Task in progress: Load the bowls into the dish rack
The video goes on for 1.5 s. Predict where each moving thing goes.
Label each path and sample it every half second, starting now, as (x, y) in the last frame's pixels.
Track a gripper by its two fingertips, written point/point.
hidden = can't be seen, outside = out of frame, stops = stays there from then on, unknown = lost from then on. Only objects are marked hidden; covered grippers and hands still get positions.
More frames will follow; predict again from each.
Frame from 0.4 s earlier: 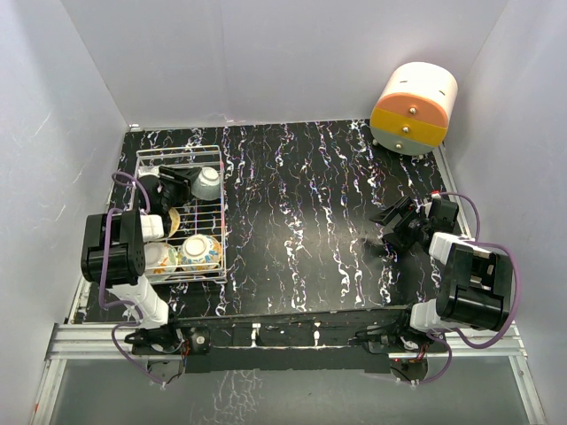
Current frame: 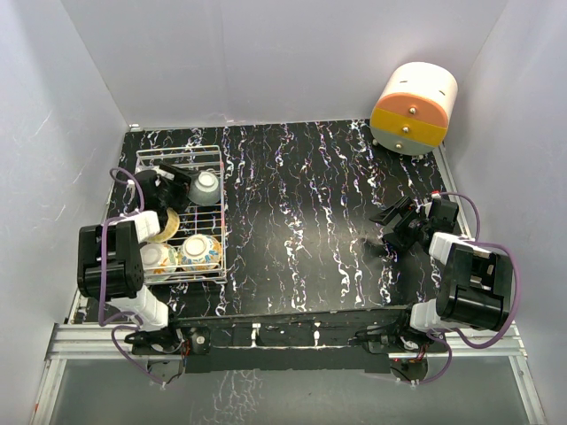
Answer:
left gripper: (193, 175)/(184, 202) (192, 171)/(179, 196) (192, 169)/(174, 190) (210, 169)/(191, 180)
right gripper: (370, 219)/(384, 239) (370, 219)/(384, 239) (371, 219)/(384, 239) (340, 206)/(358, 219)

